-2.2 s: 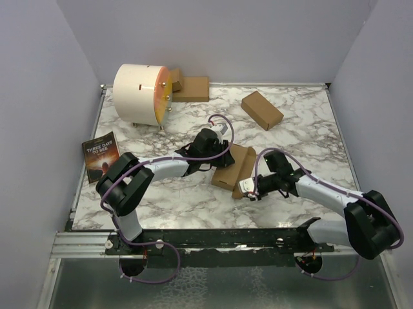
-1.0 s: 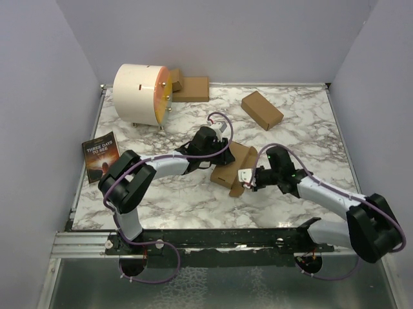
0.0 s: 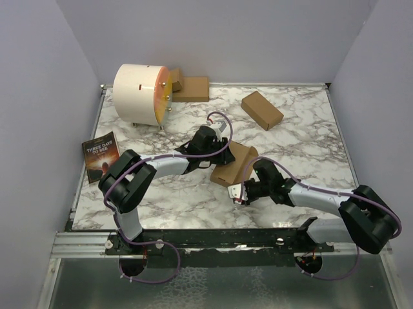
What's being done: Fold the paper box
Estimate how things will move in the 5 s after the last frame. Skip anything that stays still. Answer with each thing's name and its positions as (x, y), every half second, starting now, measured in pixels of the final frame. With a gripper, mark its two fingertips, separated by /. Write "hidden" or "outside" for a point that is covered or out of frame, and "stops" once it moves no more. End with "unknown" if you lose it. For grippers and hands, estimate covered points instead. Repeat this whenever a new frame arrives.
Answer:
robot's left gripper: (230, 159)/(234, 159) (230, 159)/(234, 159) (229, 158)/(234, 159) (225, 159)/(234, 159) (210, 162)/(222, 162) (211, 168)/(219, 168) (212, 167)/(218, 167) (212, 167)/(219, 168) (213, 167)/(219, 168) (214, 167)/(220, 167) (216, 165)/(221, 165)
robot's right gripper: (236, 195)/(234, 189) (236, 192)/(236, 189) (237, 189)/(237, 188) (238, 189)/(238, 188) (237, 189)/(237, 188) (238, 188)/(238, 187) (240, 186)/(240, 185) (240, 187)/(240, 186) (240, 187)/(240, 186) (239, 186)/(239, 185) (234, 187)/(234, 186)

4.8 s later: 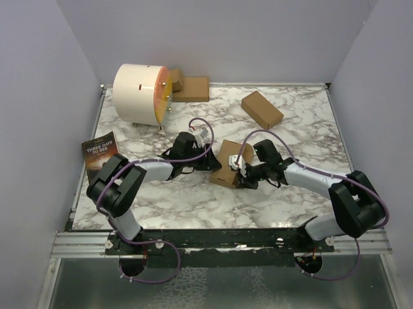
brown cardboard box with flap: (232, 165) (234, 164) (234, 164) (235, 164) (238, 163) (243, 161) stops
robot's left gripper: (215, 166)/(221, 166) (217, 164)/(222, 164) (218, 164)/(224, 164) (218, 164)/(225, 164) (222, 159)/(228, 161) (226, 152)/(232, 157) (208, 138)/(218, 142) (209, 171)/(211, 171) (213, 165)/(216, 165) (213, 152)/(217, 153) (199, 128)/(212, 138)
robot's right gripper: (235, 186)/(235, 185) (233, 186)/(233, 185) (232, 187)/(233, 185) (233, 188)/(233, 184) (258, 156)/(260, 152) (258, 140)/(262, 136) (256, 141)/(260, 139) (256, 146)/(259, 145) (260, 158)/(262, 156) (262, 165)/(263, 163) (262, 156)/(265, 152)

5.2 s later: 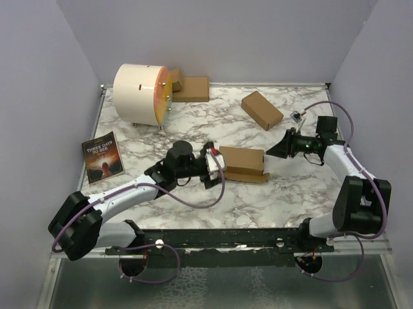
robot's left gripper: (222, 155)/(227, 177) (225, 170)/(222, 191) (226, 165)/(224, 185) (225, 162)/(224, 181) (225, 162)/(225, 178) (225, 161)/(225, 179) (224, 158)/(224, 178) (224, 159)/(224, 176) (225, 160)/(226, 174) (230, 162)/(230, 175) (232, 162)/(233, 175)
robot's right gripper: (267, 152)/(270, 150) (265, 163)/(272, 162) (265, 165)/(271, 168) (266, 165)/(272, 170) (266, 168)/(272, 173) (266, 169)/(271, 174) (266, 169)/(271, 174) (266, 169)/(271, 174) (266, 169)/(271, 174) (269, 167)/(275, 171) (275, 160)/(282, 163)

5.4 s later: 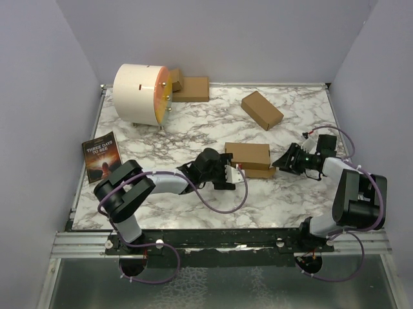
brown cardboard box with flap: (248, 159) (248, 159) (248, 159) (248, 159) (248, 158) (249, 157) (250, 156) (251, 154) (251, 153) stops
robot's left gripper: (230, 161)/(232, 180) (225, 163)/(226, 185) (228, 161)/(229, 182) (231, 158)/(232, 177) (232, 160)/(232, 175) (233, 159)/(233, 174) (234, 159)/(234, 173) (235, 159)/(237, 173) (237, 158)/(241, 171) stops
robot's right gripper: (274, 164)/(280, 168) (273, 164)/(279, 168) (272, 165)/(278, 169) (272, 165)/(278, 169) (272, 165)/(278, 169) (273, 166)/(277, 169) (275, 166)/(278, 168) (279, 153)/(287, 155) (279, 155)/(286, 154) (279, 155)/(283, 155) (278, 155)/(280, 155)

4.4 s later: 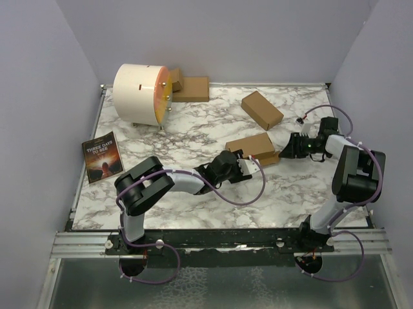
robot's left gripper: (239, 158)/(243, 171) (239, 158)/(244, 171) (238, 157)/(244, 176) (230, 162)/(233, 184) (236, 162)/(237, 183) (237, 159)/(238, 178) (235, 161)/(236, 176) (235, 161)/(236, 174) stops

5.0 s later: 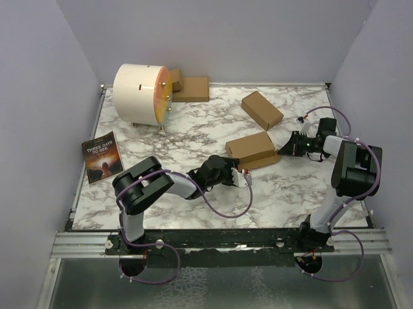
robot's left gripper: (237, 160)/(238, 173) (237, 159)/(239, 171) (238, 159)/(241, 170) (239, 159)/(242, 171) (235, 160)/(237, 178) (232, 149)/(235, 167) (236, 150)/(236, 168) (233, 144)/(238, 164) (255, 123)/(260, 130) (251, 141)/(256, 147) (251, 141)/(256, 147)

